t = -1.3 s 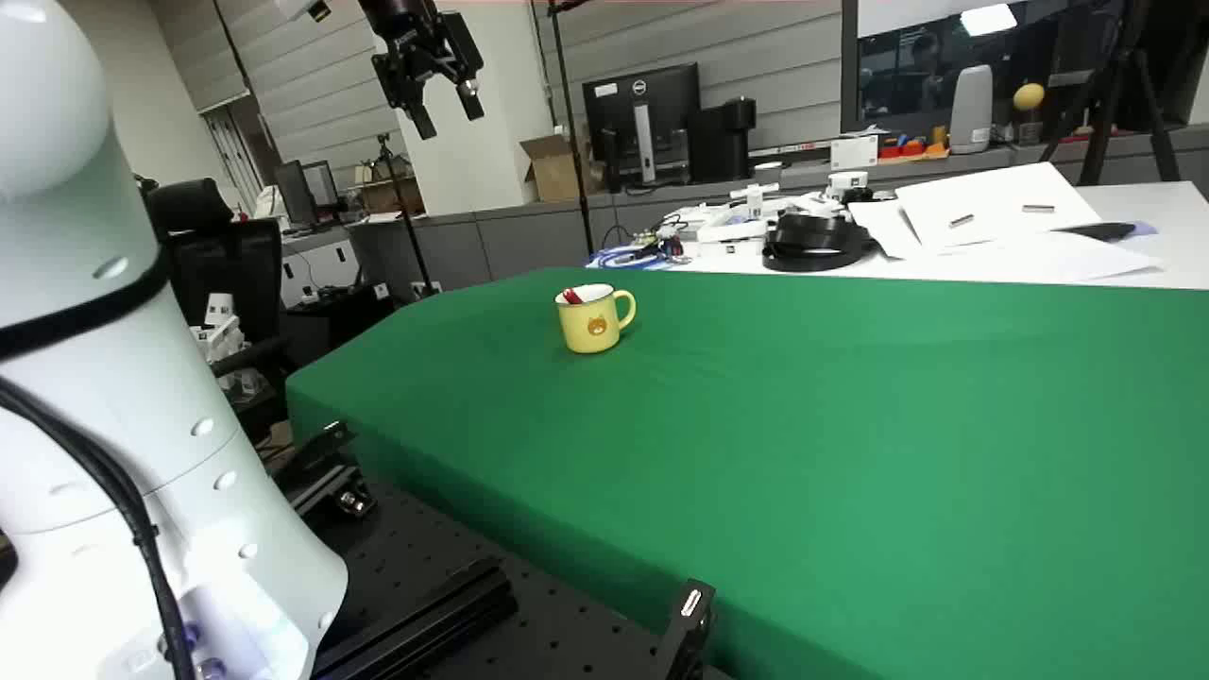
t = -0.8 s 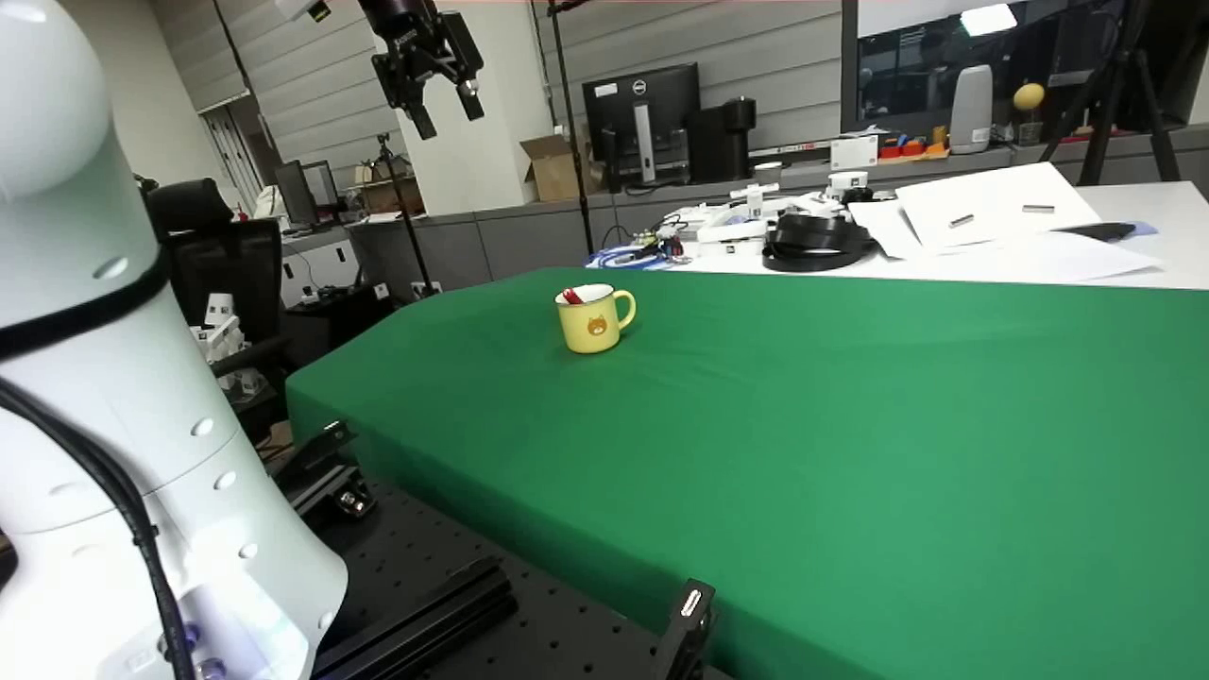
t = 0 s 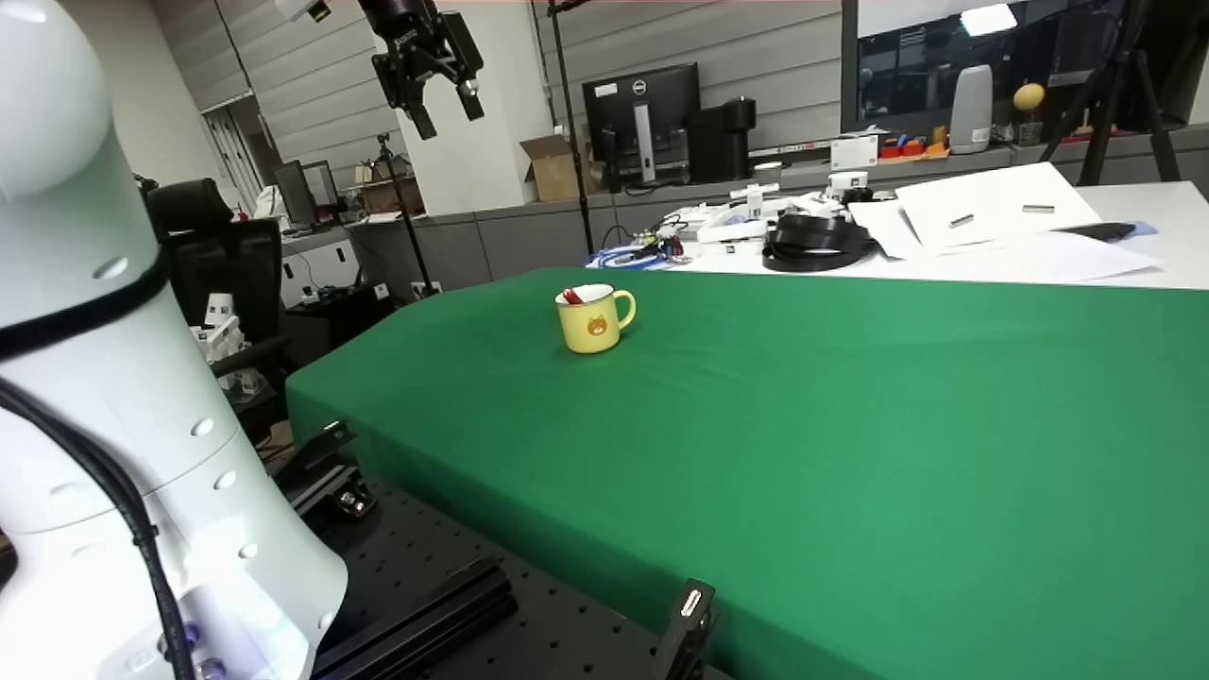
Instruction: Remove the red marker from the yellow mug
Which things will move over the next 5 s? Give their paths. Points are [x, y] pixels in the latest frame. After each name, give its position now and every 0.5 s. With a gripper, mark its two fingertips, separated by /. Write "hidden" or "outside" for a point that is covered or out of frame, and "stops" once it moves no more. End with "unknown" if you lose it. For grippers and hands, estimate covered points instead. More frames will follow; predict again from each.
red marker: [587, 315] [587, 315] [587, 315] [587, 315] [587, 315] [587, 315] [587, 315] [583, 316] [579, 316] [575, 308] [566, 250]
black robot gripper: [429, 136]/[476, 117] [447, 150]/[501, 134] [478, 175]/[533, 166] [509, 200]/[565, 198] [523, 224]/[577, 231] [528, 247]/[576, 259] [532, 265]/[576, 281] [537, 279]/[570, 292] [543, 288]/[563, 295] [547, 285]/[557, 289] [543, 228]/[552, 232]

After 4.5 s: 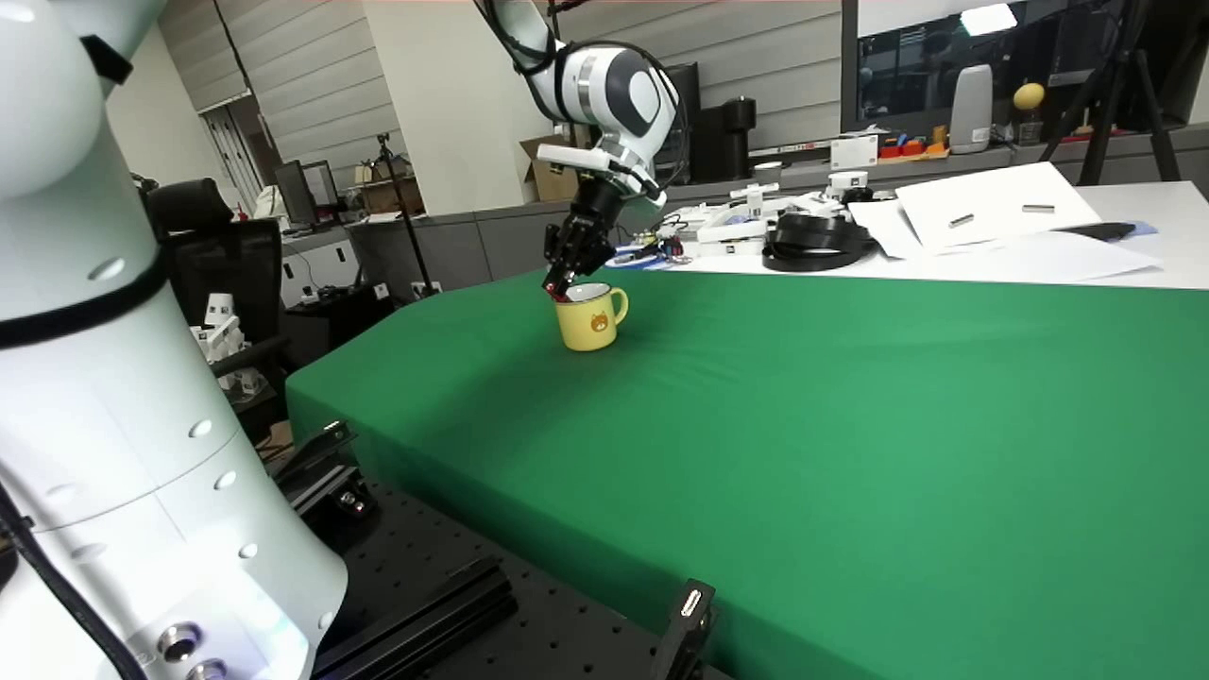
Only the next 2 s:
red marker: [576, 312] [565, 255] [574, 178] [638, 234] [693, 283]
black robot gripper: [548, 289]/[557, 293] [543, 233]/[552, 237] [550, 159]/[559, 161] [608, 230]/[619, 230] [659, 291]/[671, 291]

